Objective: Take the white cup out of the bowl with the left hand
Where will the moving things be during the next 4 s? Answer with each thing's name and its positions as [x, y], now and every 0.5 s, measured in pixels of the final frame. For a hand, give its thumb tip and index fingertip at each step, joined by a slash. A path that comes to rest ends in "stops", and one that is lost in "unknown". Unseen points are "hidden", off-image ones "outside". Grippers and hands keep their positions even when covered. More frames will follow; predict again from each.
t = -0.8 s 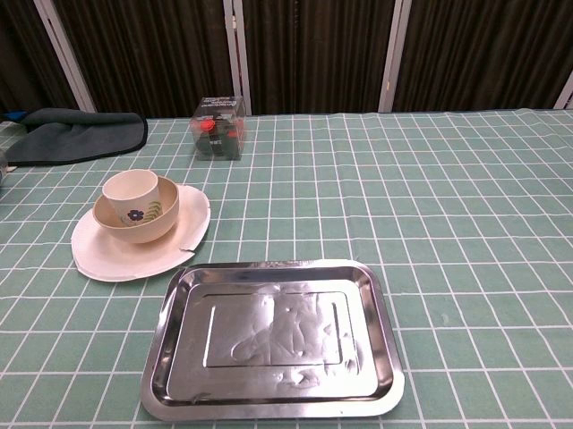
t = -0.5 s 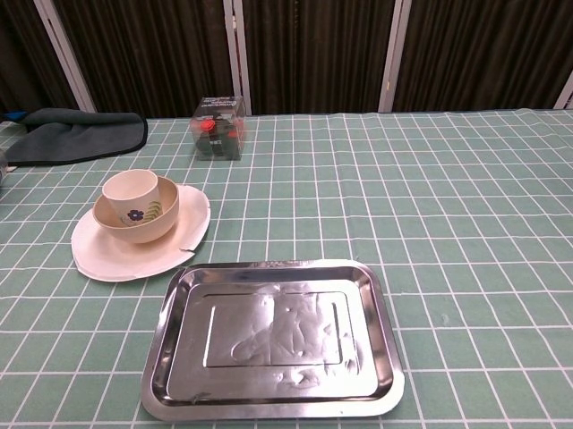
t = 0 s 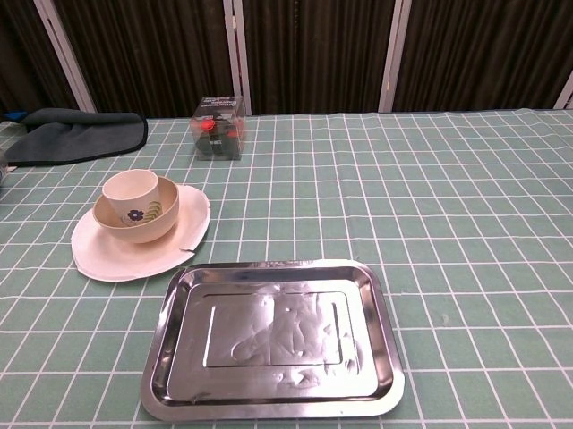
white cup with flower print: [134, 200] [134, 200] [134, 200] [132, 195] [121, 174] [98, 191] [89, 262] [97, 287] [96, 289]
left robot hand: outside [17, 138]/[11, 79] [71, 182]/[75, 146] [105, 205]/[112, 189] [98, 189]/[101, 181] [67, 209]/[71, 203] [53, 277]/[60, 271] [53, 299]/[83, 252] [34, 308]/[96, 203]

